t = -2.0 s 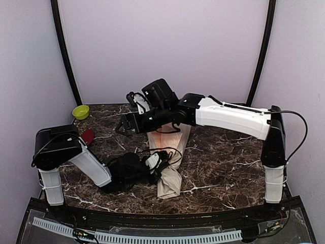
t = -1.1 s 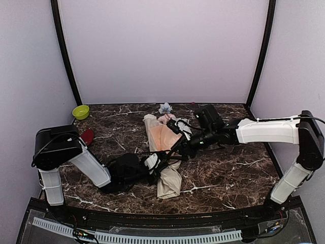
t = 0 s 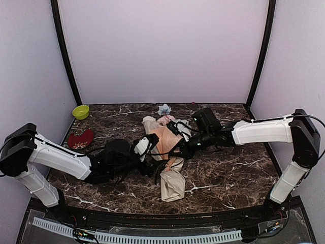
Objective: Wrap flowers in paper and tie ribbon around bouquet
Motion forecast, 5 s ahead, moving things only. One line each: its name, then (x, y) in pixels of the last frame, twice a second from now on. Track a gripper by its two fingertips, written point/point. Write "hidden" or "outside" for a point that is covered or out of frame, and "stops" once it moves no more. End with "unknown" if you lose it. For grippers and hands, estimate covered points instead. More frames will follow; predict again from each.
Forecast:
dark brown ribbon: (164, 160) (158, 160) (158, 160) (158, 160) (168, 165) (174, 168) (176, 170) stops
robot's left gripper: (153, 145)/(166, 161) (118, 137)/(131, 140) (121, 159)/(133, 163) (130, 162)/(130, 162) (184, 169)/(185, 170) (219, 189)/(219, 189) (208, 184)/(205, 201) (193, 160)/(194, 182) (159, 150)/(167, 163) (166, 154)/(170, 161) (170, 157)/(170, 158)
robot's right gripper: (170, 154)/(170, 154) (169, 153)/(169, 153) (169, 153)/(169, 153) (169, 152)/(169, 152) (167, 147)/(167, 147) (170, 148)/(170, 148) (171, 149)/(171, 149) (171, 149)/(171, 148) (167, 150)/(167, 150) (165, 152)/(165, 152) (163, 151)/(167, 150)

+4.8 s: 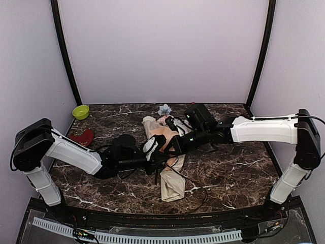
robot's left gripper: (169, 157)/(169, 157) (169, 160)/(170, 160) (169, 160)/(170, 161) (169, 159)/(169, 159) (169, 158)/(169, 159) (167, 162)/(167, 162) stops
robot's right gripper: (164, 152)/(165, 152) (167, 142)/(168, 142) (169, 159)/(170, 159) (168, 168)/(169, 168) (167, 168)/(167, 168) (168, 167)/(169, 166) (167, 169)/(168, 168) (169, 165)/(170, 163) (169, 169)/(170, 167) (169, 168)/(170, 167) (167, 170)/(168, 169)

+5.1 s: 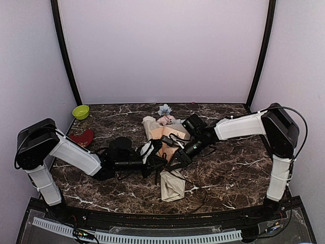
paper-wrapped flower bouquet: (168, 149) (168, 149) (170, 148) (173, 147) (175, 145) (178, 144) (181, 143) (181, 143) (184, 142) (186, 141) (186, 141)
dark brown ribbon: (179, 176) (179, 176) (180, 173) (182, 169) (184, 166) (187, 163) (188, 162) (188, 162) (190, 159) (192, 157) (193, 158)
robot's left gripper: (167, 162)/(167, 162) (167, 161)/(167, 161) (166, 160)/(166, 160) (165, 160)/(166, 161) (168, 158)/(169, 158) (170, 157)/(171, 158) (170, 154)/(174, 162) (172, 154)/(176, 164) (176, 156)/(176, 156) (178, 156)/(178, 156) (179, 158)/(179, 158)
robot's right gripper: (167, 170)/(168, 168) (165, 169)/(165, 168) (165, 168)/(166, 168) (170, 159)/(170, 159) (172, 160)/(172, 160) (175, 157)/(175, 157) (176, 158)/(177, 158) (177, 158)/(178, 158) (179, 157)/(179, 157) (184, 149)/(184, 149) (186, 151)/(187, 151)

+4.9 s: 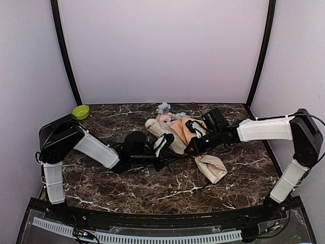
paper-wrapped flower bouquet: (186, 141) (187, 142) (187, 142) (187, 142) (187, 142) (187, 142) (186, 142) (174, 145) stops
dark brown ribbon: (192, 158) (193, 158) (194, 158) (195, 158) (196, 158) (196, 159) (195, 160) (180, 163) (177, 164) stops
robot's left gripper: (178, 158)/(178, 158) (180, 159)/(180, 159) (181, 158)/(181, 158) (182, 164)/(182, 164) (179, 169)/(179, 169) (176, 166)/(176, 167) (173, 165)/(173, 165) (155, 161)/(155, 162) (152, 165)/(152, 165) (151, 165)/(151, 165) (138, 138)/(152, 148)
robot's right gripper: (186, 151)/(186, 151) (191, 151)/(191, 151) (198, 146)/(198, 146) (210, 149)/(210, 149) (217, 151)/(218, 151) (219, 155)/(219, 155) (218, 156)/(218, 156) (205, 162)/(205, 162) (203, 160)/(204, 160) (203, 163)/(203, 163) (220, 123)/(236, 129)

